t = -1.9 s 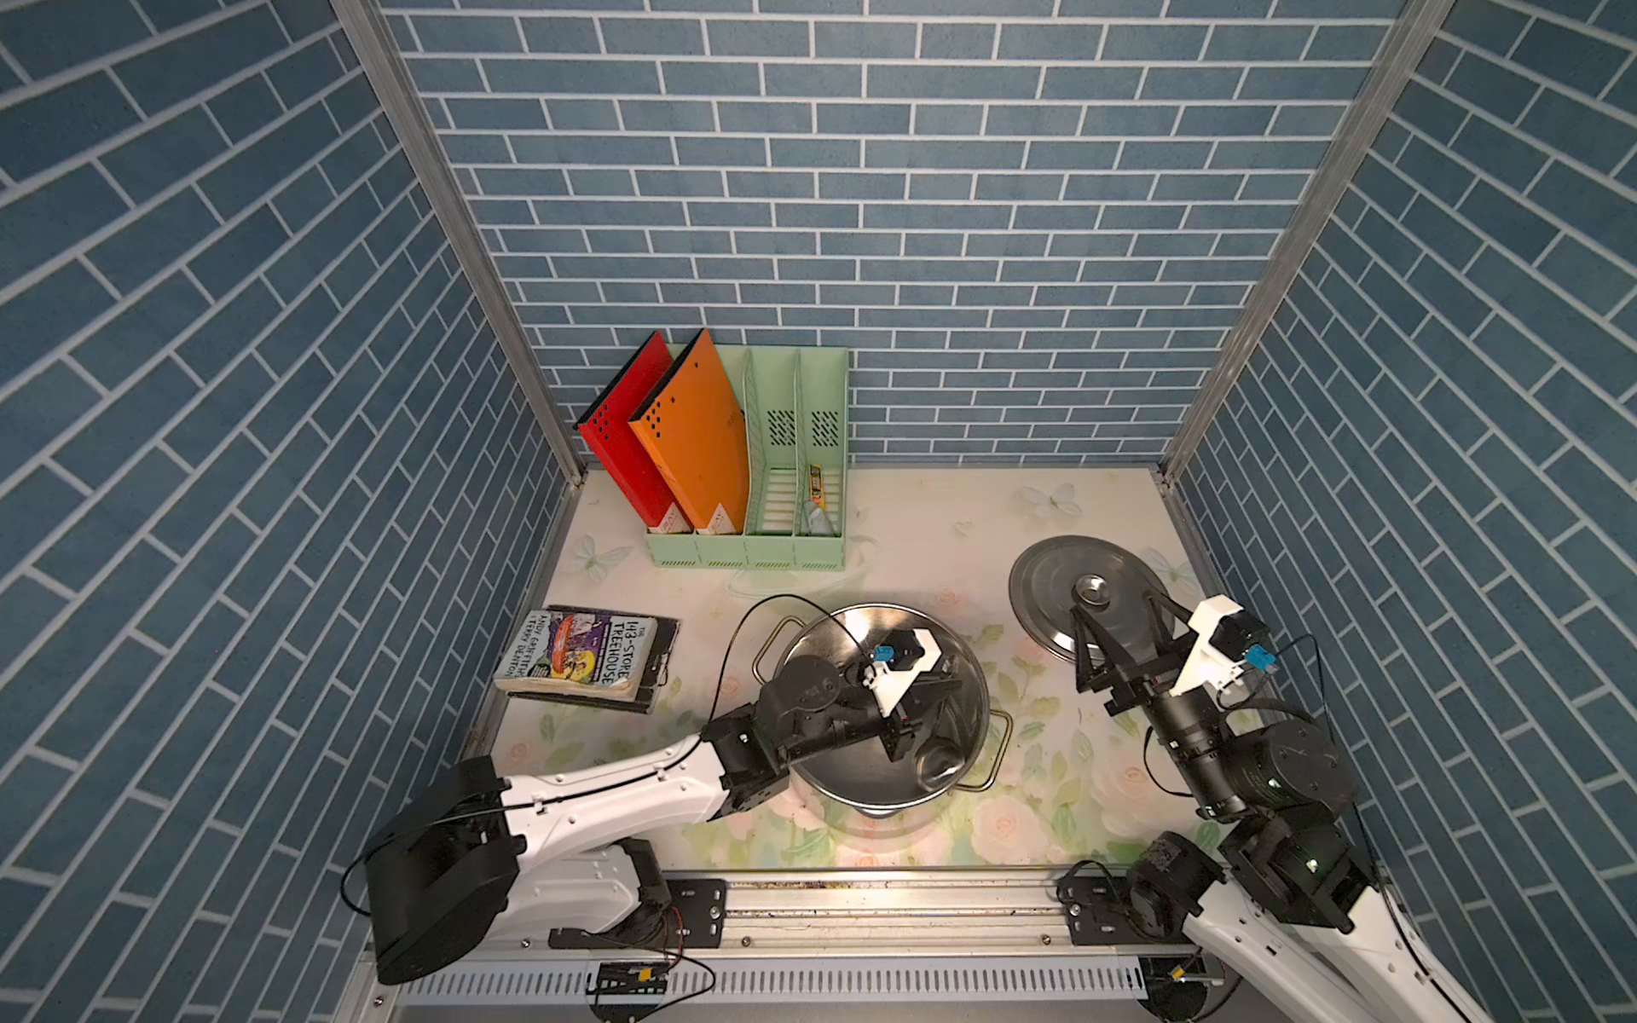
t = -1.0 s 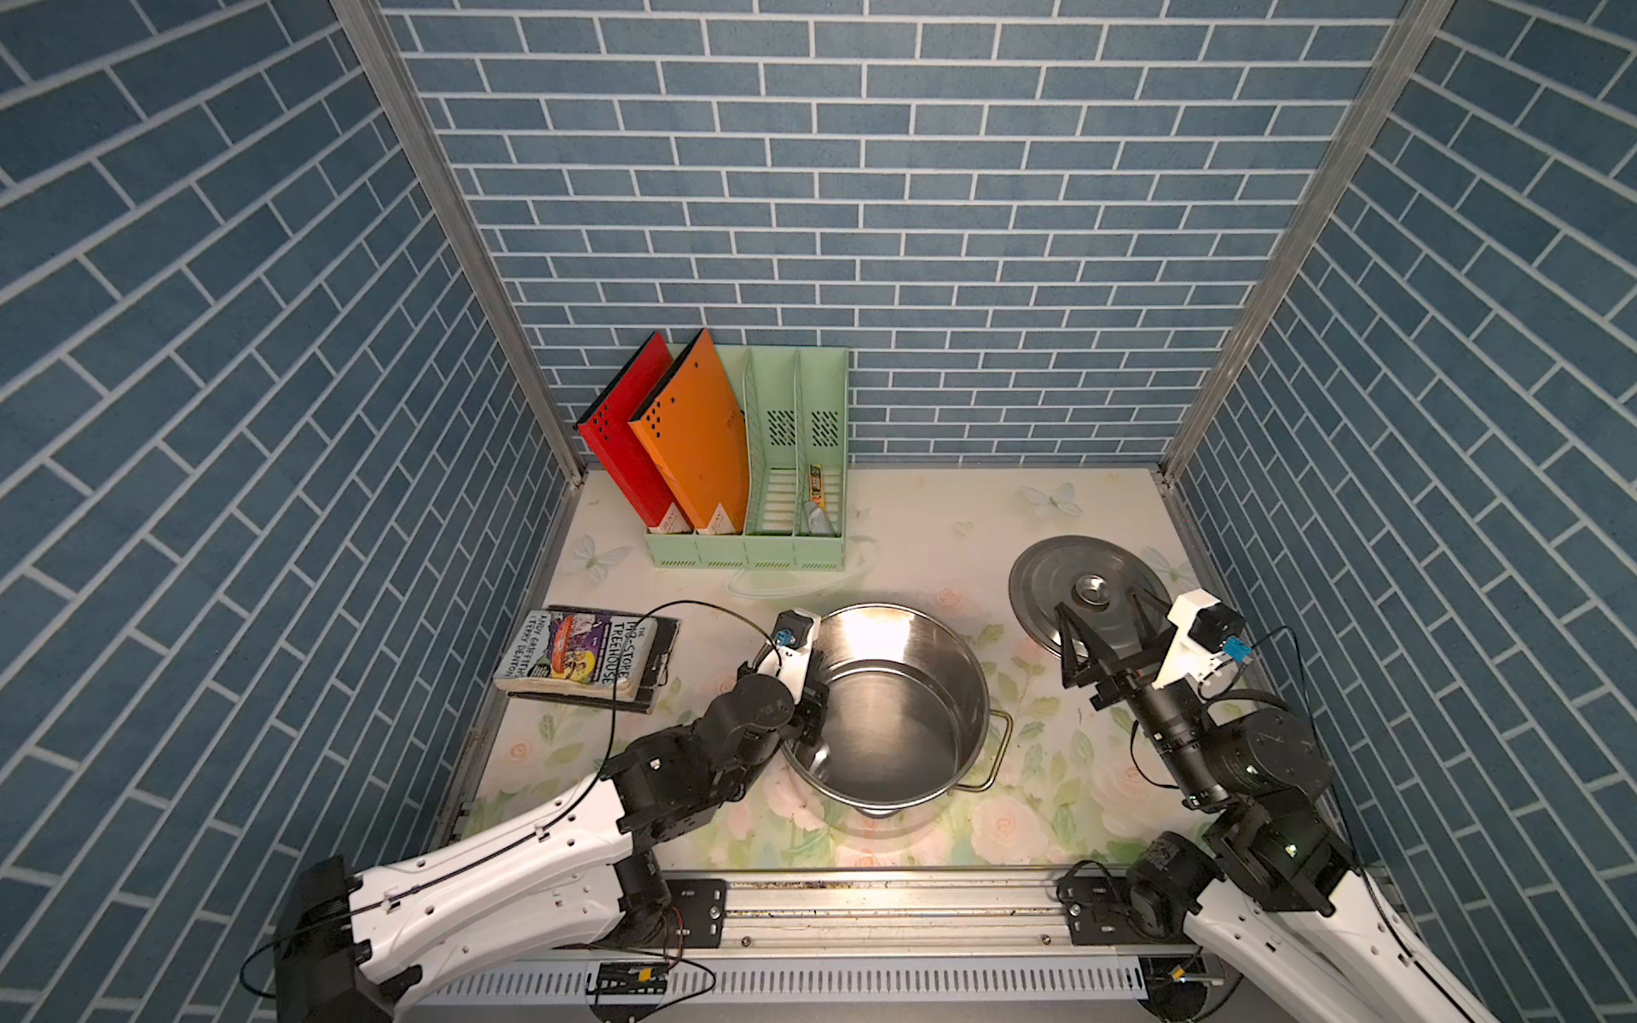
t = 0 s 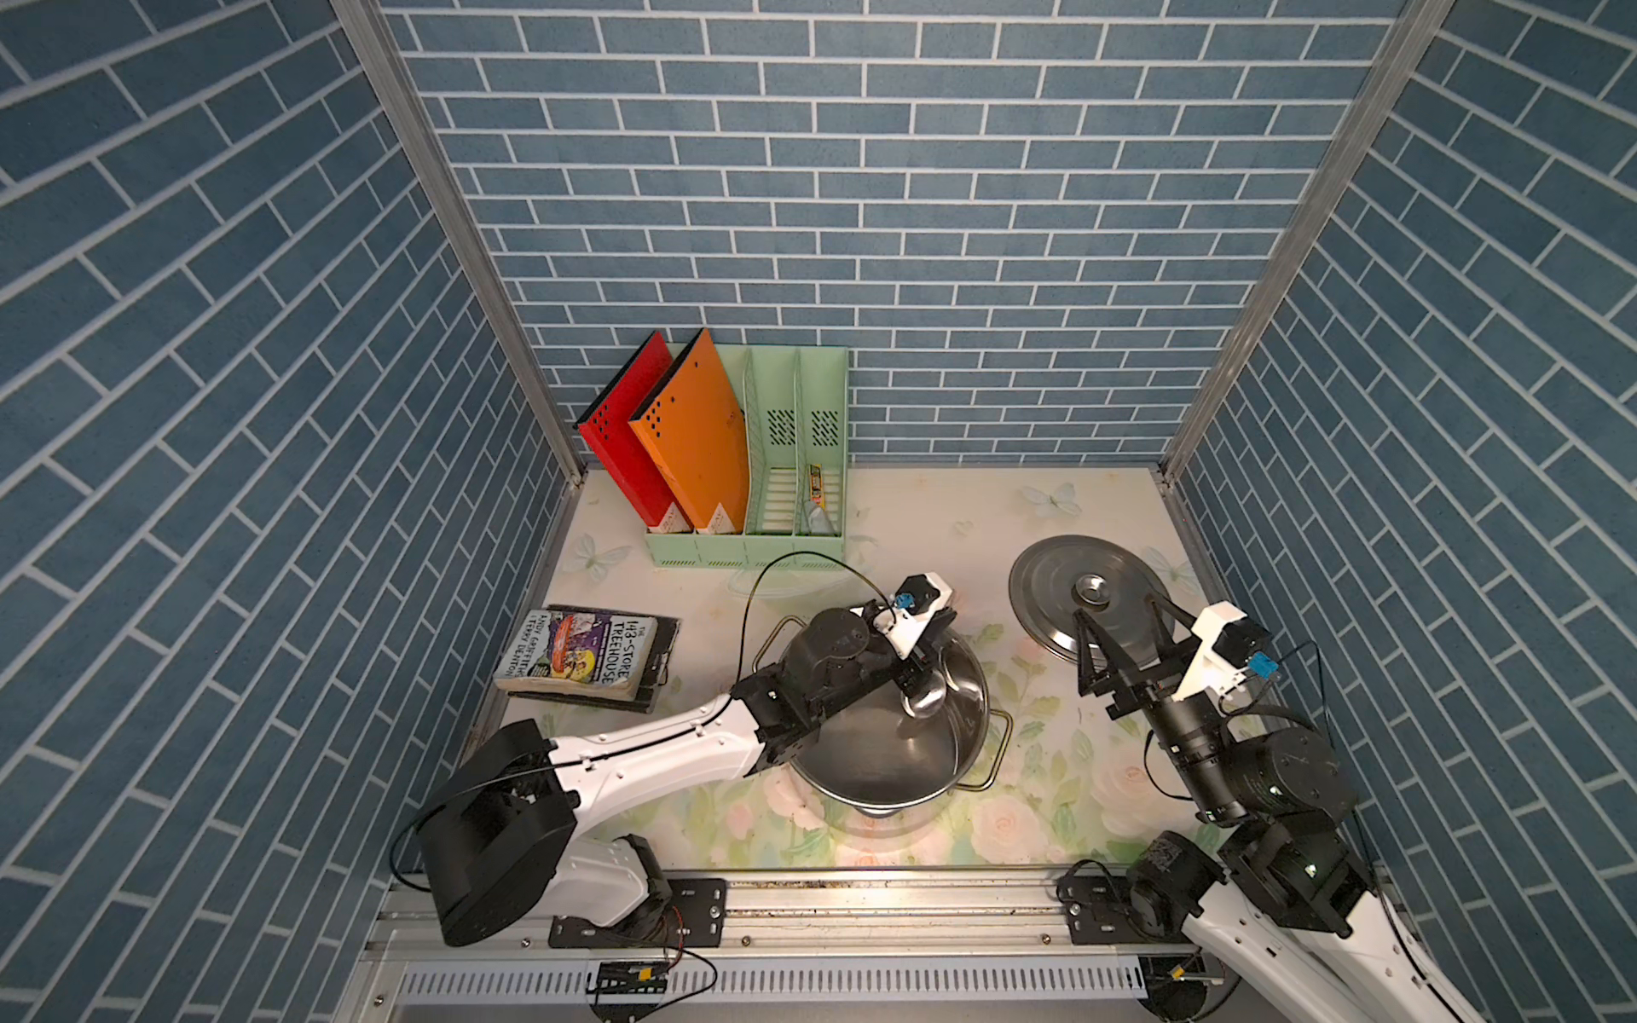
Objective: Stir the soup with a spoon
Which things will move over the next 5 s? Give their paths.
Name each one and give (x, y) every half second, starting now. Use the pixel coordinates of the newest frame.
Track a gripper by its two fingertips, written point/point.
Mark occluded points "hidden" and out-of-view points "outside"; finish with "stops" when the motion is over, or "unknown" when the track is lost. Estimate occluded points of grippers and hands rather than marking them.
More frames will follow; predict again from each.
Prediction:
metal ladle: (926, 678) (941, 737) (872, 752) (816, 711) (877, 675) (935, 695) (898, 744) (839, 728) (864, 673) (922, 709) (913, 742)
robot's left gripper: (952, 613)/(954, 616) (984, 697)/(985, 701) (902, 706)/(905, 709) (821, 634)/(825, 636) (903, 595)/(906, 598) (974, 639)/(977, 643) (920, 707)/(922, 711) (840, 663)/(843, 666) (883, 600)/(886, 602) (977, 638)/(979, 642) (953, 723)/(955, 727)

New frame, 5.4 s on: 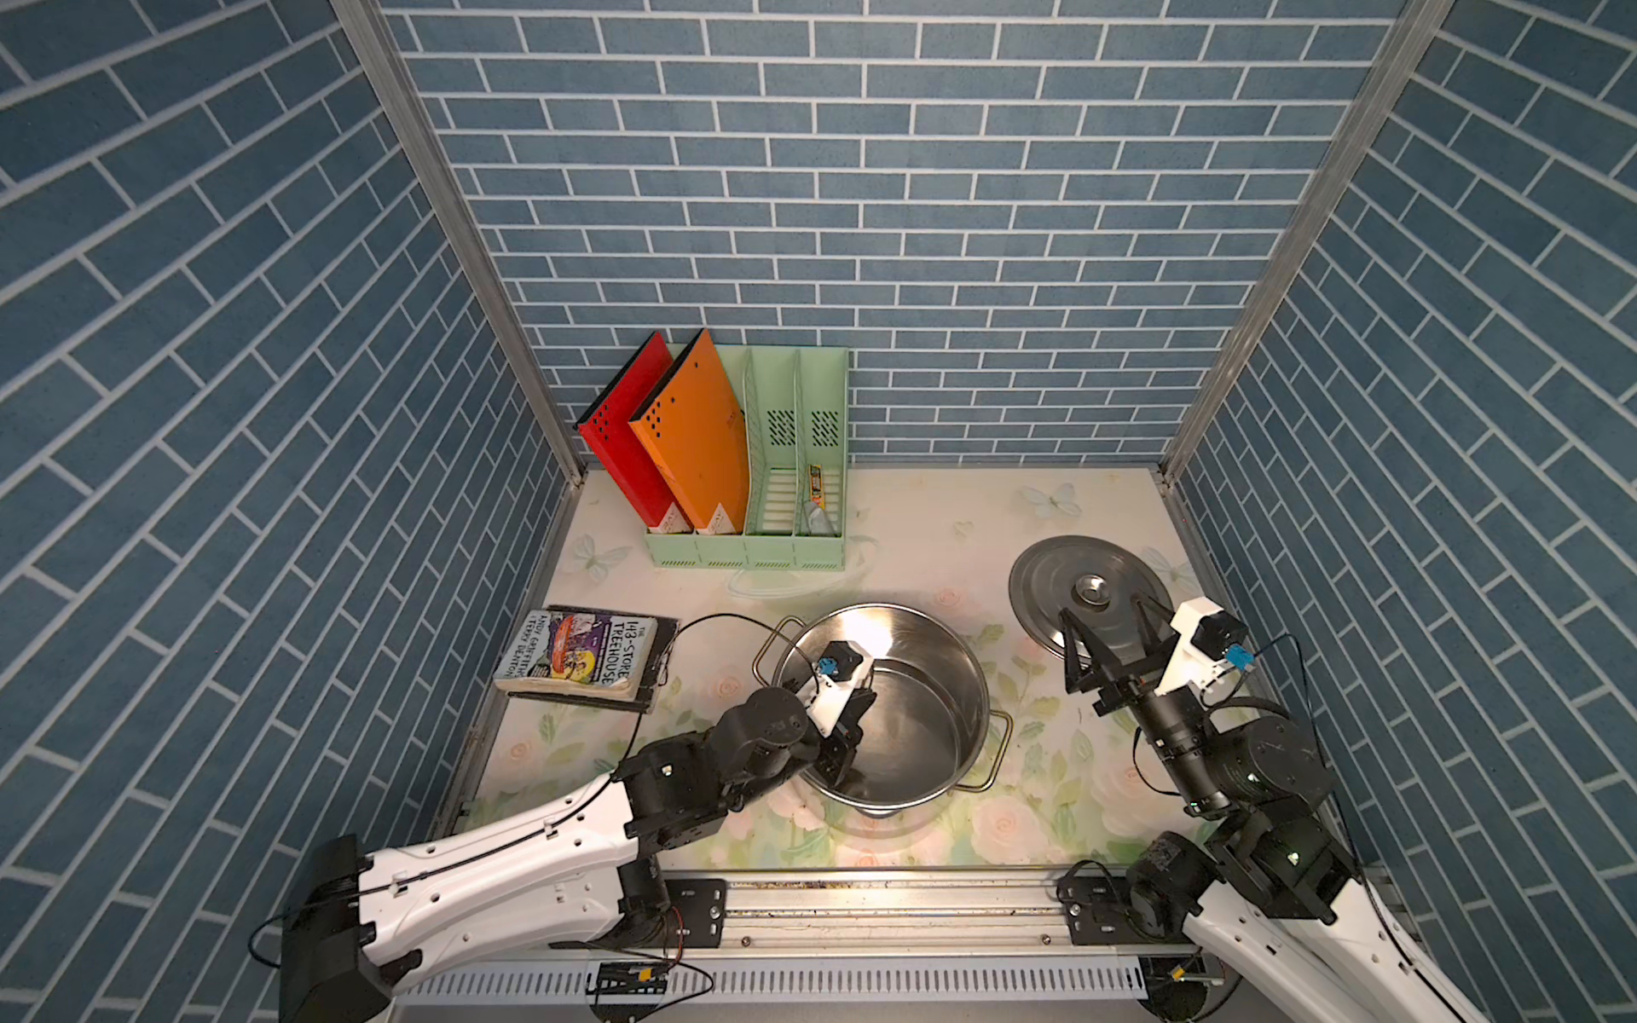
metal ladle: (844, 742) (842, 699) (907, 679) (918, 711) (849, 742) (853, 702) (883, 683) (919, 717) (881, 755) (818, 721) (864, 676)
robot's left gripper: (870, 695)/(873, 698) (828, 625)/(831, 626) (931, 601)/(935, 604) (969, 684)/(971, 688) (873, 699)/(876, 702) (821, 629)/(824, 631) (897, 599)/(900, 601) (970, 681)/(972, 685) (909, 716)/(911, 720) (819, 645)/(823, 646) (874, 598)/(878, 600)

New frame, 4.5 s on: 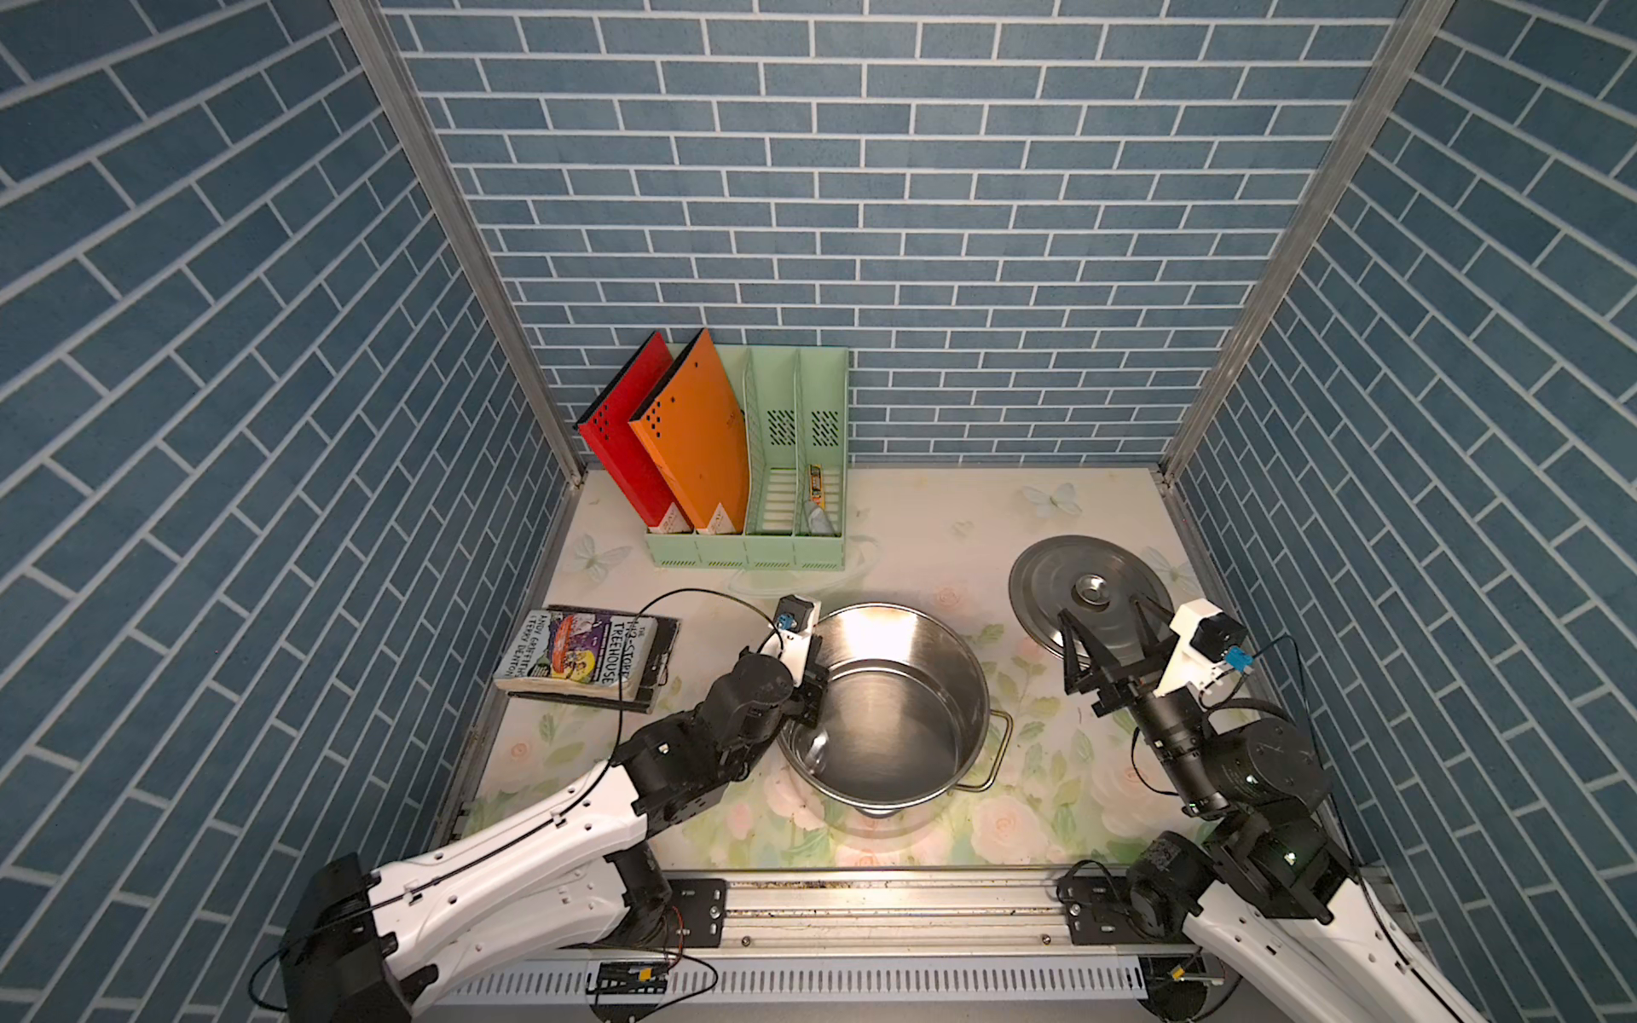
metal ladle: (813, 719) (867, 673) (941, 693) (911, 741) (833, 734) (813, 691) (890, 673) (925, 707) (883, 747) (826, 726) (854, 678)
robot's left gripper: (816, 639)/(820, 641) (883, 596)/(886, 598) (974, 641)/(976, 645) (942, 710)/(944, 714) (838, 668)/(841, 670) (812, 605)/(816, 606) (911, 580)/(914, 582) (974, 644)/(977, 647) (910, 704)/(913, 707) (834, 649)/(838, 651) (871, 598)/(874, 600)

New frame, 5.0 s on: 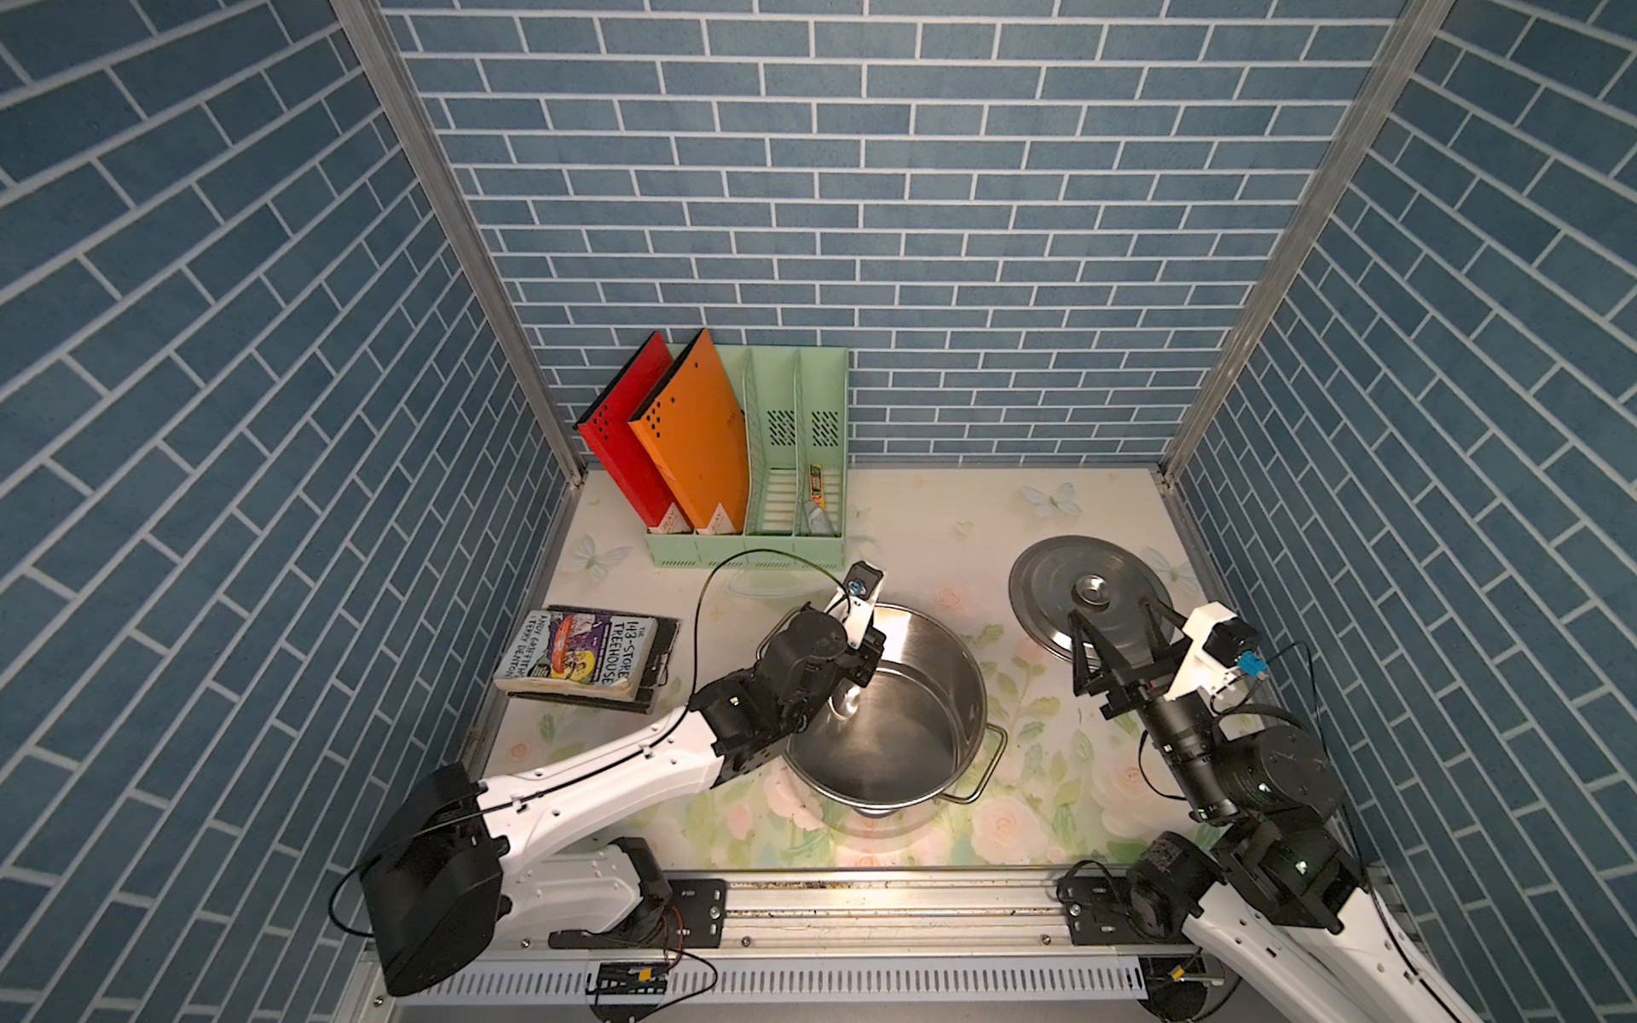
metal ladle: (854, 678) (866, 672) (877, 642) (897, 629) (919, 639) (923, 642) (921, 644) (949, 607) (1041, 555) (1013, 629) (977, 650)
robot's left gripper: (870, 598)/(874, 600) (920, 616)/(923, 619) (925, 650)/(926, 654) (954, 687)/(953, 690) (968, 729)/(966, 730) (969, 733)/(967, 733) (968, 735)/(966, 736) (974, 732)/(963, 741) (880, 578)/(941, 651) (753, 535)/(833, 548) (713, 557)/(791, 558)
robot's right gripper: (1072, 613)/(1136, 594) (1071, 613)/(1132, 594) (1002, 626)/(1035, 605) (992, 677)/(1001, 662) (949, 653)/(955, 645) (946, 672)/(933, 661) (931, 670)/(925, 667) (936, 640)/(936, 640) (1060, 546)/(1061, 546) (1008, 632)/(1009, 633) (975, 661)/(975, 661)

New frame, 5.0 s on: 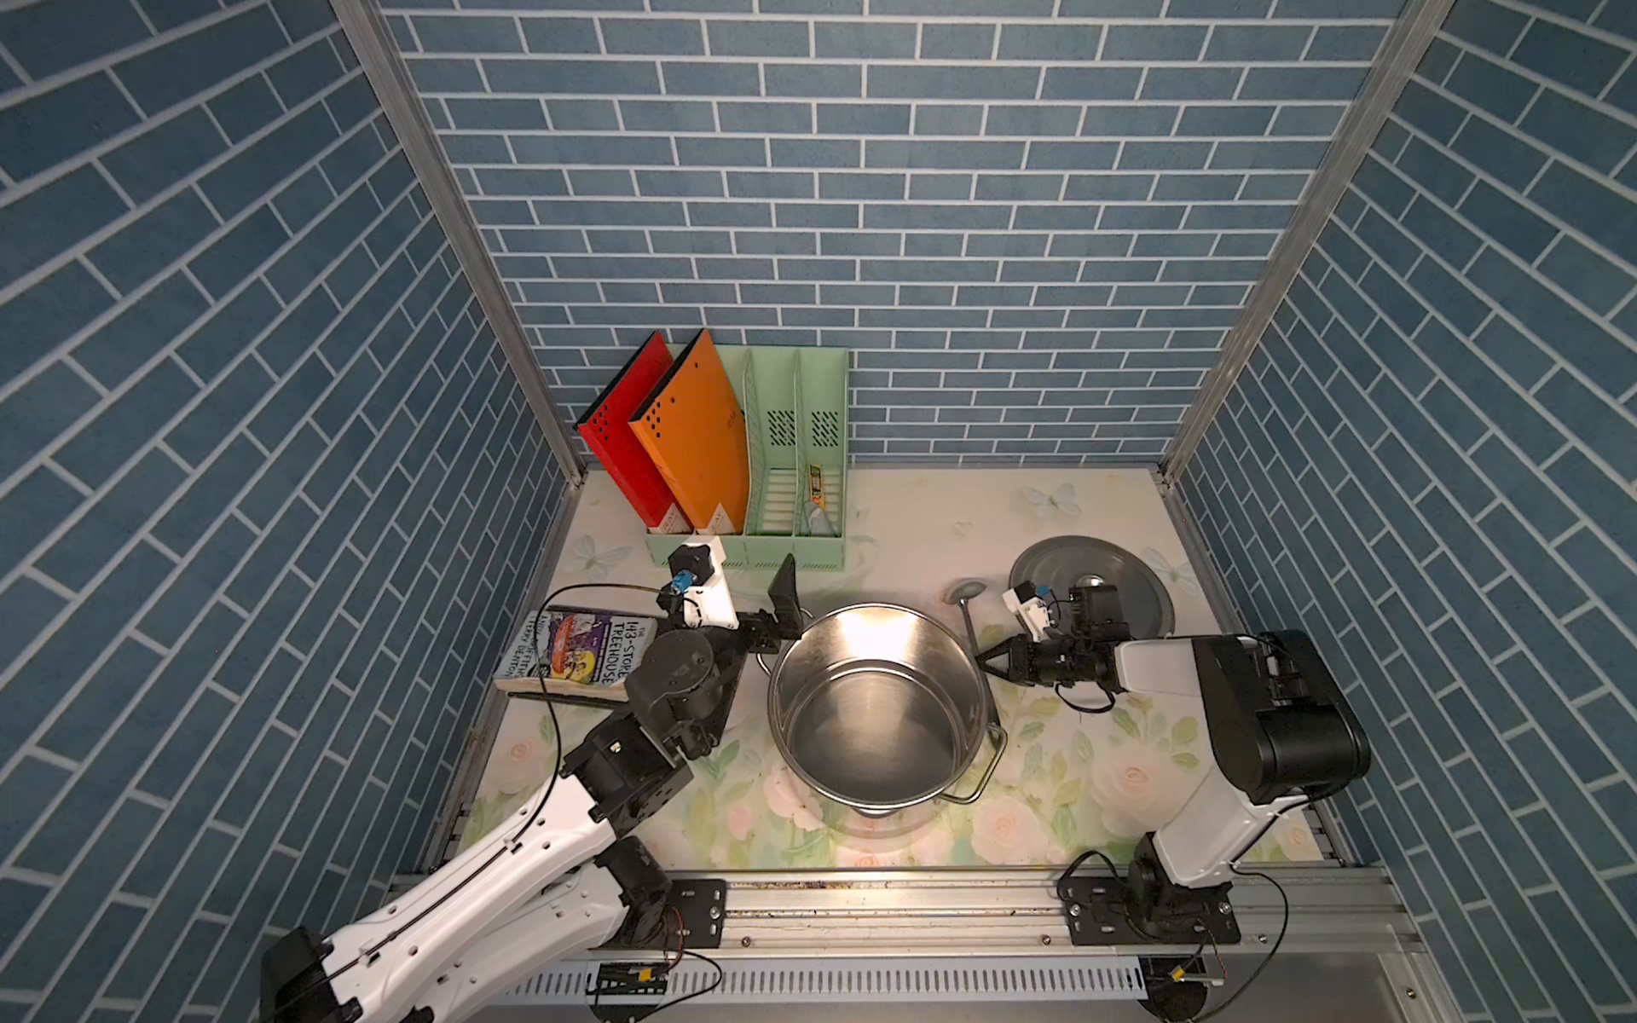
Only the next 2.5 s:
robot's left gripper: (713, 557)/(791, 558) (679, 567)/(758, 555) (584, 616)/(654, 577) (578, 627)/(648, 601) (615, 623)/(681, 610) (612, 609)/(678, 594)
robot's right gripper: (975, 661)/(976, 661) (975, 662)/(984, 663) (1004, 626)/(1039, 625) (1083, 591)/(1157, 584) (1080, 622)/(1151, 619) (1076, 601)/(1144, 600)

